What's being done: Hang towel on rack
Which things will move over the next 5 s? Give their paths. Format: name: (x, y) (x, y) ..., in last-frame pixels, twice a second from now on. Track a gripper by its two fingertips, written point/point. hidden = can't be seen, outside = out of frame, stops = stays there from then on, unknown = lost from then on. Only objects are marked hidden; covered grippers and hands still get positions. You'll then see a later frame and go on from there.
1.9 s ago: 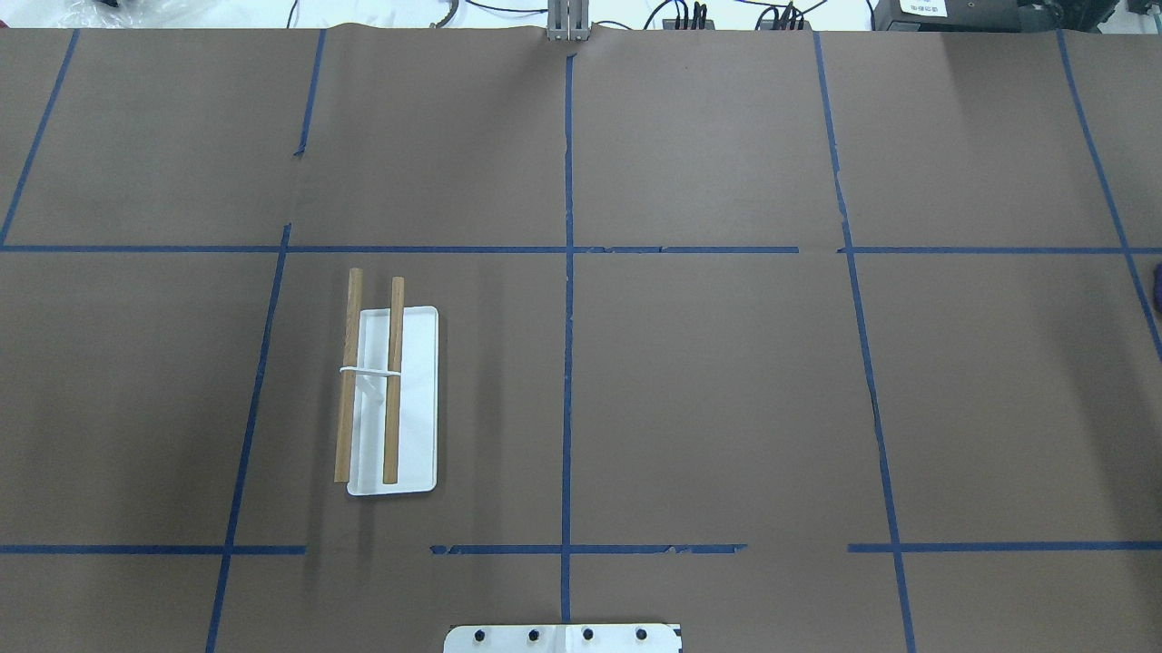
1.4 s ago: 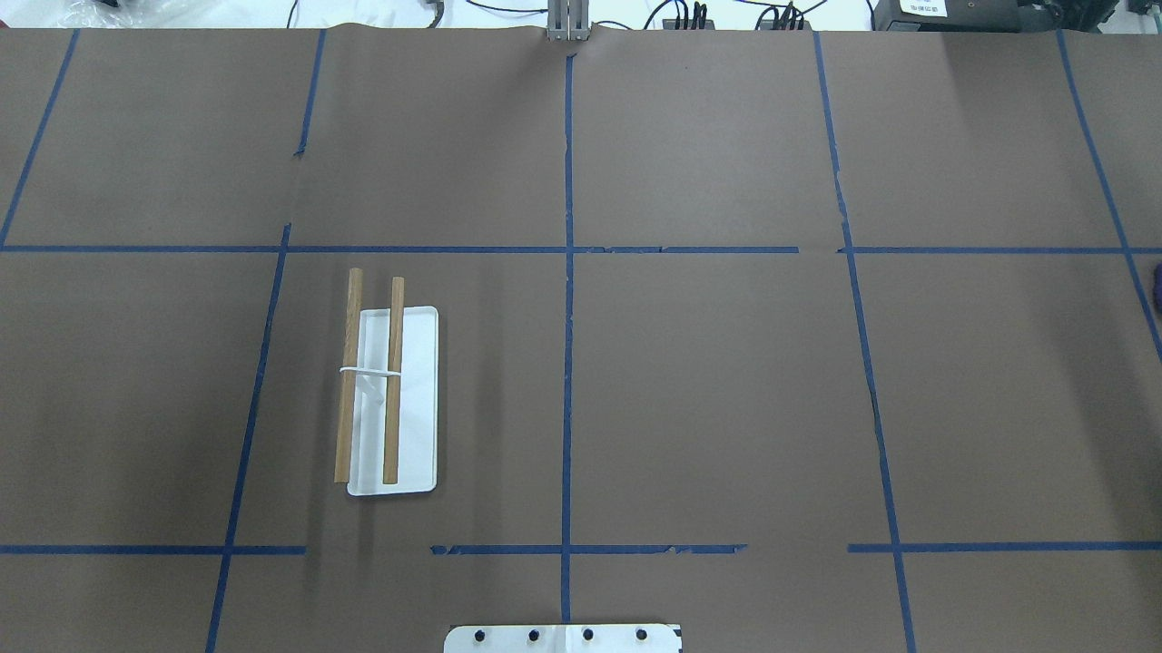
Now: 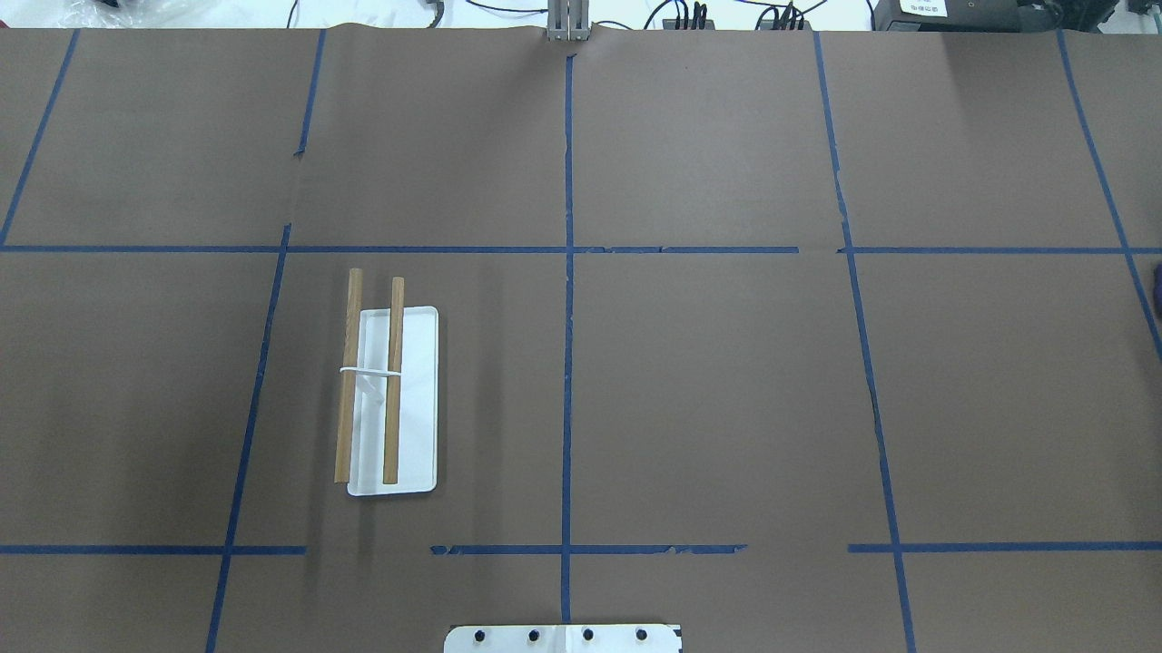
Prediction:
purple towel: (1158, 287) (1158, 287) (1158, 287) (1158, 287) (1150, 273) (1119, 197) (1047, 123) (877, 101) (724, 95) (666, 103) (631, 113)
robot's left gripper: outside outside outside outside outside outside outside outside (24, 91)/(86, 85) (241, 136)/(294, 97) (364, 166)/(414, 102)
robot's right gripper: outside outside outside outside outside outside (1079, 90)/(1084, 90) (894, 64)/(900, 65) (744, 64)/(750, 67) (661, 85)/(667, 89) (627, 108)/(634, 112)

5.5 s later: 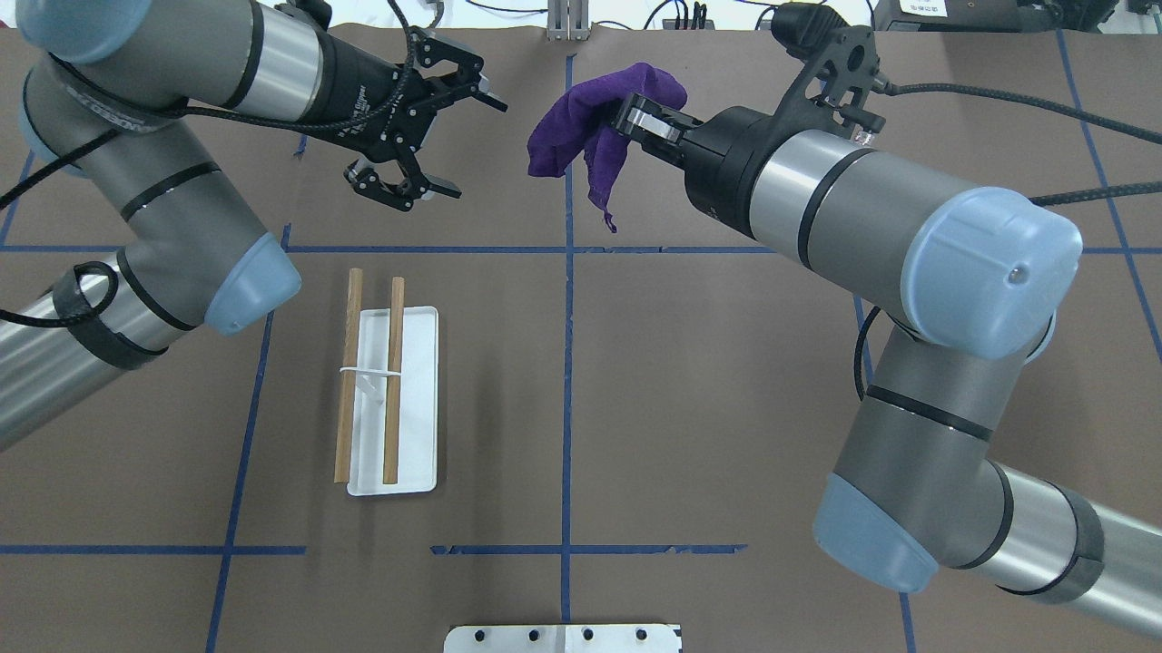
purple towel: (599, 123) (597, 129) (594, 135) (602, 133) (586, 191) (577, 198) (565, 173) (584, 211) (556, 304) (513, 371) (454, 395)
robot's left gripper: (458, 187)/(501, 110) (526, 190)/(562, 106) (542, 185)/(573, 108) (567, 146)/(570, 139) (572, 124)/(573, 122) (571, 118)/(572, 116) (571, 109)/(571, 106) (588, 131)/(589, 128) (565, 224)/(566, 222) (500, 320)/(501, 318) (385, 332)/(386, 331)
robot's right gripper: (610, 113)/(617, 116) (601, 125)/(608, 129) (599, 128)/(607, 132) (603, 130)/(610, 133) (603, 147)/(648, 167) (721, 217)/(785, 240) (931, 218)/(996, 224) (1076, 227)/(1151, 221) outside outside outside

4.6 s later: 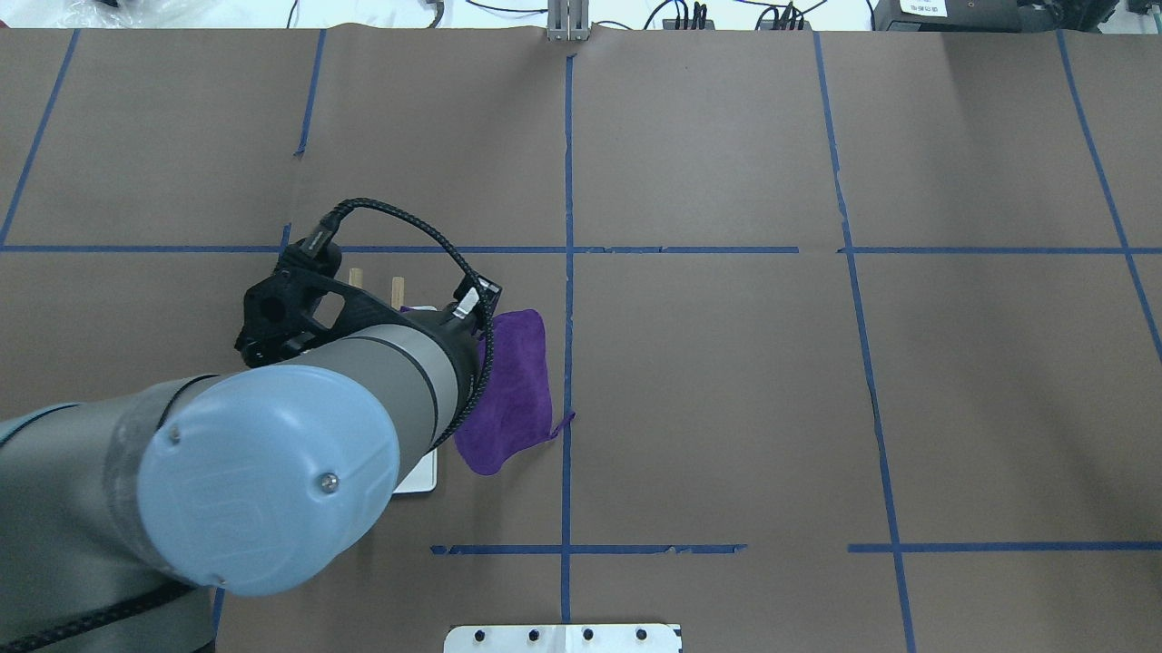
purple towel: (496, 385) (428, 385) (368, 346) (379, 354) stops
robot's left gripper: (469, 330)/(470, 328) (351, 320)/(352, 318) (272, 266)/(273, 264) (280, 274)/(281, 272) (251, 292)/(269, 272) (195, 285)/(264, 237) (137, 221)/(225, 197) (78, 151)/(171, 148) outside/(30, 111) outside outside

